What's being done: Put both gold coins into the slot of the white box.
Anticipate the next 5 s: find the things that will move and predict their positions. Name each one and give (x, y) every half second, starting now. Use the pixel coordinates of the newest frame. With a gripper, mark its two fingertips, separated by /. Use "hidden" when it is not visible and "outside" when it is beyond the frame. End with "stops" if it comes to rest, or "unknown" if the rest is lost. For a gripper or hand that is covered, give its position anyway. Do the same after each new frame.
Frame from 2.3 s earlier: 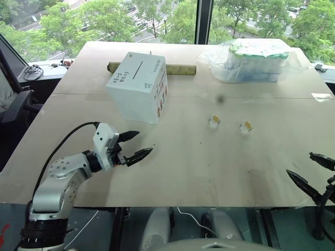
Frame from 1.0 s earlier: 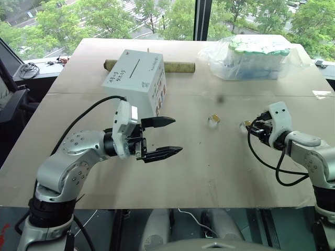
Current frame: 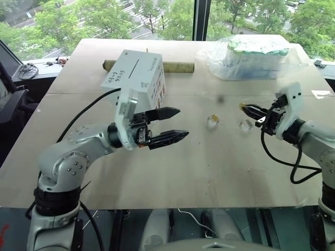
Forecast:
gold coin: (243, 107) (220, 105) (206, 106) (192, 105) (163, 76) (127, 52) (128, 63) (133, 65) (138, 66) hidden hidden
left gripper: (181, 110)/(189, 132) (188, 104)/(193, 118) (192, 102)/(194, 109) (193, 97)/(193, 99) (164, 70)/(164, 72) (126, 45)/(128, 47) (127, 57)/(128, 59) (132, 59)/(134, 61) (138, 61)/(139, 63) (134, 56)/(145, 58) (150, 95)/(159, 107)
right gripper: (242, 108)/(244, 106) (219, 106)/(222, 102) (205, 106)/(208, 102) (193, 109)/(199, 100) (201, 120)/(214, 93) (214, 121)/(227, 89) (213, 118)/(226, 83) (212, 119)/(225, 83) (212, 120)/(224, 83) (211, 121)/(223, 85) (211, 122)/(226, 99)

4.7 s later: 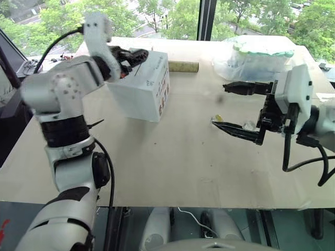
gold coin: (216, 118) (216, 118) (216, 118) (216, 118) (214, 117) (206, 104) (183, 104) (186, 101) (187, 102) (187, 107) (188, 106)
left gripper: (131, 51)/(148, 52) (162, 124)/(166, 143) (164, 123)/(169, 143) (163, 122)/(169, 142) (163, 122)/(170, 142) (167, 105)/(174, 117) (182, 98)/(187, 108) (184, 97)/(188, 102) (185, 95)/(188, 98) (184, 95)/(185, 97) (182, 102)/(183, 106)
right gripper: (211, 122)/(223, 86) (210, 122)/(228, 108) (215, 120)/(230, 109) (211, 119)/(220, 113) (213, 119)/(216, 116) (205, 106)/(208, 102) (183, 106)/(186, 100) (186, 104)/(189, 98) (186, 104)/(190, 99) (186, 108)/(190, 103) (187, 107)/(191, 101)

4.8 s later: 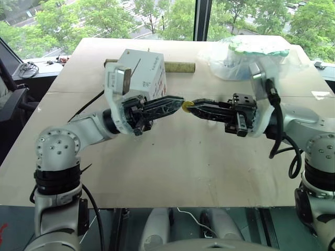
gold coin: (188, 107) (189, 105) (186, 110) (186, 110) (186, 110) (185, 109) (168, 88) (139, 56) (132, 56) (134, 60) (137, 62)
left gripper: (183, 98)/(185, 100) (180, 109)/(181, 115) (182, 108)/(185, 116) (183, 111)/(185, 114) (184, 111)/(185, 114) (183, 109)/(184, 112) (167, 88)/(168, 90) (138, 58)/(140, 60) (131, 56)/(132, 58) (134, 61)/(135, 63) (137, 64)/(139, 66)
right gripper: (186, 108)/(191, 102) (187, 106)/(192, 100) (184, 111)/(189, 105) (185, 111)/(190, 105) (185, 111)/(191, 105) (187, 114)/(191, 102) (199, 122)/(205, 100) (228, 119)/(240, 89) (253, 94)/(269, 63) (254, 91)/(268, 58) (254, 91)/(267, 58)

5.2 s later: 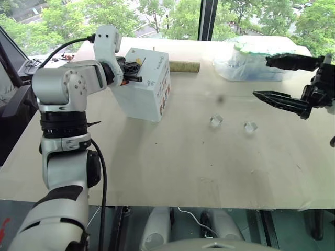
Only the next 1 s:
left gripper: (139, 64)/(140, 66) (139, 65)/(141, 67) (131, 65)/(146, 67)

